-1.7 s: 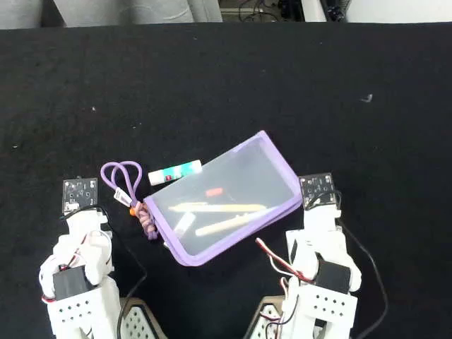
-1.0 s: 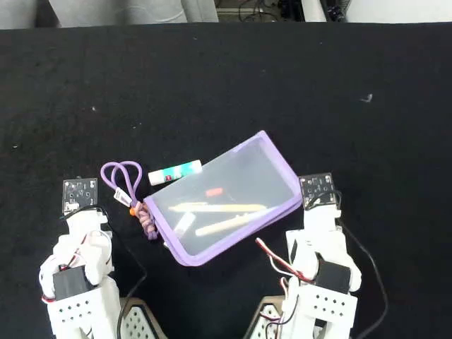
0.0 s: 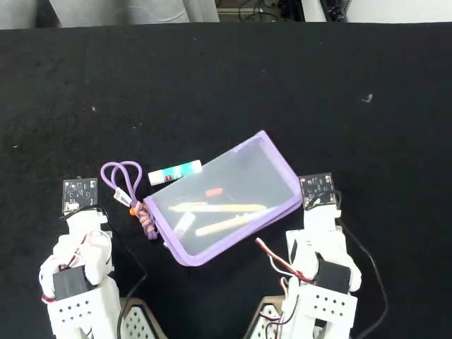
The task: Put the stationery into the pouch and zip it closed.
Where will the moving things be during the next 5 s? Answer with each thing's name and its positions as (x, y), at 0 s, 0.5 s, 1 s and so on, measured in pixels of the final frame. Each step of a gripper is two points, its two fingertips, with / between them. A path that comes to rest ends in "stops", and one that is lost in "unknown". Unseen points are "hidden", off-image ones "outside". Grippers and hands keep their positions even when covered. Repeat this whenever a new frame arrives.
translucent purple zip pouch: (226, 199) (226, 199) (226, 199) (226, 199) (226, 199) (226, 199) (226, 199) (226, 199) (228, 198) (234, 195) (241, 191)
left gripper: (86, 213)/(93, 213) (86, 213)/(93, 213) (86, 213)/(93, 213) (86, 213)/(93, 213) (86, 213)/(93, 213) (65, 225)/(71, 223) (39, 239)/(44, 235) (19, 248)/(24, 243) (27, 237)/(32, 233) stops
right gripper: (309, 210)/(316, 209) (308, 209)/(315, 209) (289, 206)/(297, 204) (259, 201)/(267, 197) (228, 197)/(236, 191) (196, 204)/(207, 194) (164, 215)/(177, 199) (138, 222)/(153, 202) (137, 215)/(154, 197) (142, 209)/(157, 195) (149, 203)/(160, 194)

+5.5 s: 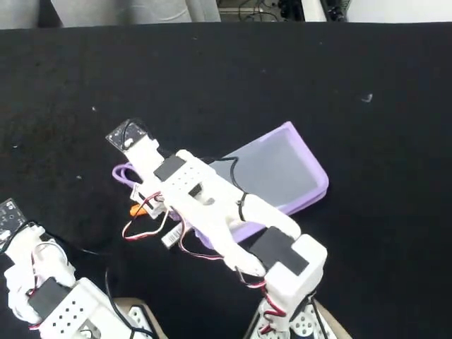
translucent purple zip pouch: (249, 187) (250, 187) (251, 187) (250, 190) (246, 196) (248, 199) (272, 194) (270, 174) (250, 151) (208, 145) (181, 161)
right gripper: (157, 197)/(162, 192) (156, 194)/(162, 189) (156, 191)/(161, 186) (152, 201)/(158, 196) (147, 221)/(152, 215) (152, 234)/(156, 226) (195, 222)/(200, 206) (191, 170)/(197, 155) (157, 113)/(164, 100) (104, 92)/(110, 83) (70, 133)/(74, 123)

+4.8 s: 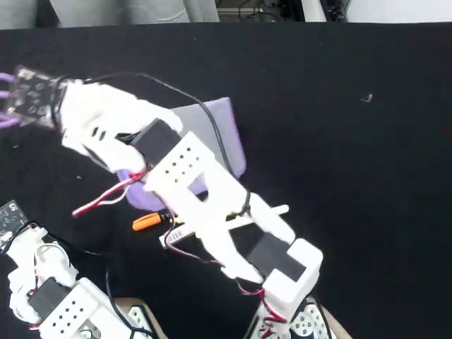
translucent purple zip pouch: (180, 153) (182, 173) (196, 180) (211, 181) (229, 163) (228, 158) (226, 158) (226, 157) (225, 155) (224, 153) (224, 151)
left gripper: (29, 236)/(35, 232) (29, 236)/(35, 232) (29, 236)/(35, 232) (29, 236)/(34, 232) (27, 236)/(33, 232) (39, 229)/(46, 226) (85, 208)/(102, 211) (103, 199)/(123, 205) (113, 195)/(134, 202) (122, 191)/(143, 199) (131, 187)/(150, 195)
right gripper: (60, 117)/(64, 107) (85, 158)/(89, 148) (116, 185)/(121, 174) (145, 204)/(150, 192) (164, 192)/(170, 179) (163, 192)/(169, 177) (161, 192)/(166, 177) (160, 187)/(166, 173) (160, 183)/(165, 168) (159, 178)/(165, 164) (161, 177)/(167, 162)

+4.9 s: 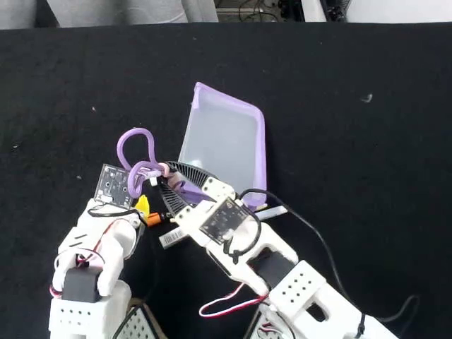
translucent purple zip pouch: (223, 151) (225, 150) (225, 155) (225, 155) (228, 153) (229, 151) (229, 145) (229, 140) (224, 137) (224, 136) (230, 136)
left gripper: (126, 188)/(145, 195) (151, 186)/(167, 194) (150, 184)/(183, 215) (139, 174)/(179, 203) (146, 172)/(184, 200) (151, 169)/(188, 196) (151, 165)/(187, 191) (150, 160)/(186, 186) (158, 161)/(178, 175) (163, 161)/(175, 167) (161, 157)/(184, 166)
right gripper: (159, 177)/(165, 162) (168, 179)/(176, 161) (167, 184)/(174, 167) (169, 184)/(174, 167) (169, 183)/(174, 167) (169, 183)/(175, 167) (169, 184)/(175, 168) (169, 186)/(176, 169) (168, 186)/(175, 169) (169, 187)/(176, 171) (172, 188)/(180, 174)

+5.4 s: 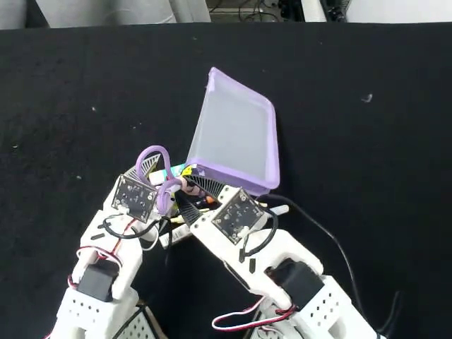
translucent purple zip pouch: (234, 136) (236, 136) (226, 137) (231, 141) (240, 146) (244, 147) (243, 146) (238, 140) stops
left gripper: (160, 155)/(191, 166) (163, 156)/(195, 168) (165, 158)/(179, 161) (160, 156)/(168, 156) (153, 151)/(158, 153) (175, 176)/(206, 199) (174, 175)/(215, 198) (174, 165)/(202, 187) (175, 165)/(202, 184) (175, 168)/(205, 185) (171, 169)/(202, 185)
right gripper: (174, 190)/(184, 176) (177, 192)/(185, 178) (176, 194)/(183, 179) (185, 189)/(192, 174) (196, 182)/(203, 167) (198, 180)/(206, 165) (195, 184)/(202, 167) (195, 184)/(201, 168) (201, 180)/(207, 164) (205, 178)/(212, 161) (206, 178)/(212, 161)

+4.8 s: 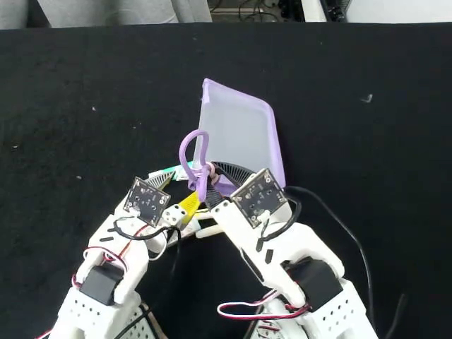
translucent purple zip pouch: (237, 141) (235, 138) (241, 139) (242, 139) (242, 139) (242, 136) (244, 134) (242, 132) (237, 129) (232, 129) (223, 140)
left gripper: (175, 172)/(206, 187) (166, 166)/(196, 182) (165, 165)/(203, 183) (165, 162)/(206, 184) (161, 160)/(204, 178) (161, 157)/(201, 173) (173, 149)/(209, 172) (177, 149)/(205, 167) (186, 152)/(192, 155) (179, 148)/(183, 150) (161, 142)/(166, 144)
right gripper: (206, 178)/(212, 162) (206, 178)/(212, 161) (212, 174)/(218, 155) (213, 173)/(219, 153) (213, 173)/(219, 153) (213, 173)/(219, 153) (213, 173)/(219, 153) (213, 173)/(219, 153) (215, 172)/(221, 153) (229, 163)/(236, 152) (251, 149)/(258, 146)

